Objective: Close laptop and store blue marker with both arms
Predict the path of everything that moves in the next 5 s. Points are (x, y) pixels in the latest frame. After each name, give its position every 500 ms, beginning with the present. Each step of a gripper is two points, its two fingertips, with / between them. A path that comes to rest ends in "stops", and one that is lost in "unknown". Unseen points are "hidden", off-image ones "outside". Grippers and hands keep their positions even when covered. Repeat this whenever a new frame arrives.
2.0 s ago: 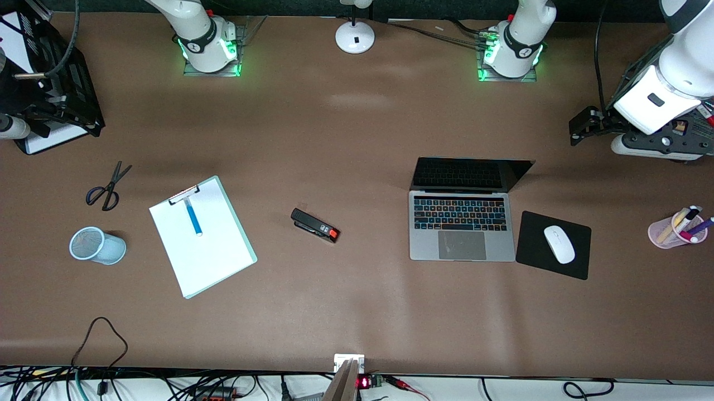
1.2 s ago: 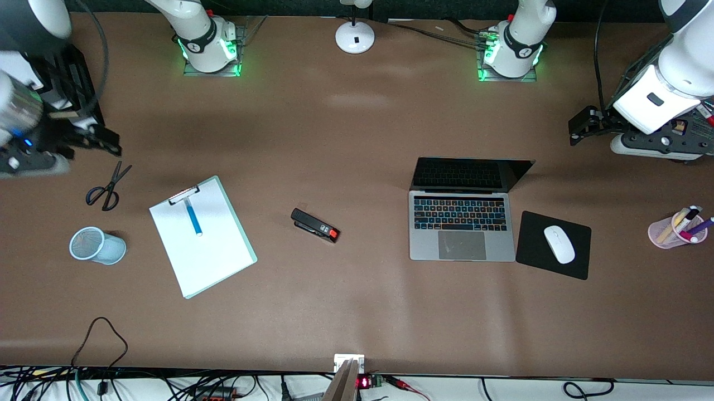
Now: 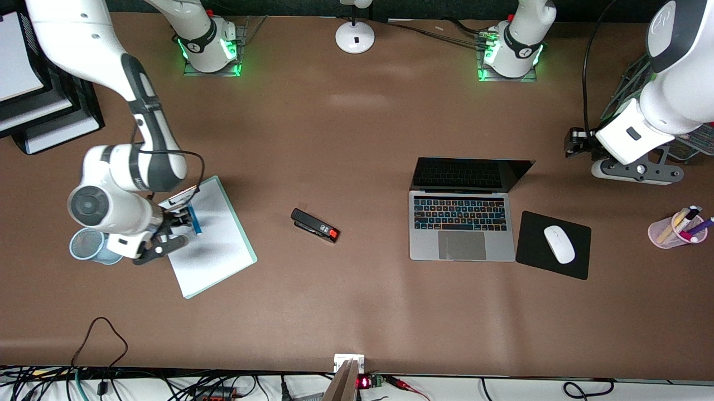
blue marker: (193, 215) (193, 215) (193, 215) (185, 217) (163, 223) (131, 230) (96, 218) (73, 213) (54, 210) (45, 215) (62, 232)
grey laptop: (464, 208) (464, 208) (464, 208) (464, 208) (464, 208) (464, 209) (461, 220) (461, 225) stops
robot's left gripper: (566, 154)/(593, 157) (568, 150)/(568, 150) (530, 128)/(530, 129) (502, 112)/(502, 112) (485, 129)/(486, 129) (478, 150)/(479, 150) (483, 187)/(483, 187) (483, 216)/(484, 216) (476, 239)/(476, 239) (467, 249)/(468, 249) (461, 255)/(461, 255)
robot's right gripper: (169, 232)/(187, 224) (187, 234)/(200, 228) (191, 235)/(202, 229) (193, 236)/(199, 233) (166, 242)/(172, 240) (133, 246)/(139, 242) (101, 234)/(106, 228) (71, 221)/(76, 214) (53, 204)/(57, 196) (45, 217)/(49, 209) (60, 234)/(64, 227)

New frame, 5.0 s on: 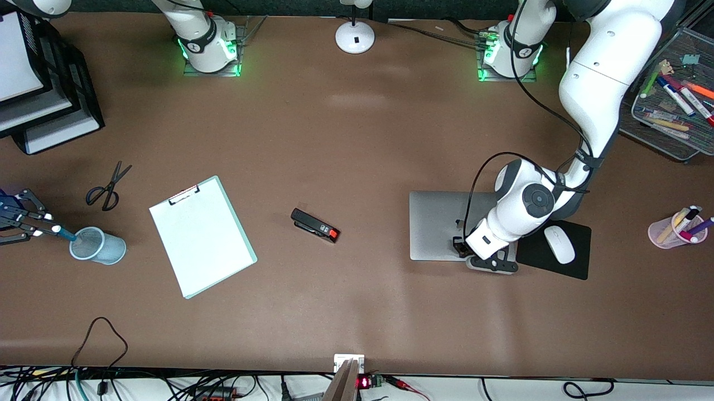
blue marker: (64, 234) (79, 235) (90, 244) stops
robot's left gripper: (461, 255)/(461, 255) (469, 252)/(469, 252) (494, 218)/(495, 218) (501, 180)/(520, 182) (519, 163)/(562, 168) (571, 151)/(617, 155) (605, 134)/(651, 135) (600, 134)/(645, 136) (596, 143)/(641, 144) stops
robot's right gripper: (60, 234)/(64, 228) (74, 236)/(77, 230) (71, 235)/(81, 212) (71, 242)/(84, 214) (80, 233)/(98, 211) (88, 203)/(123, 191) (82, 148)/(125, 145) (53, 122)/(99, 122) (34, 128)/(79, 131) (40, 116)/(84, 118) (44, 116)/(88, 120)

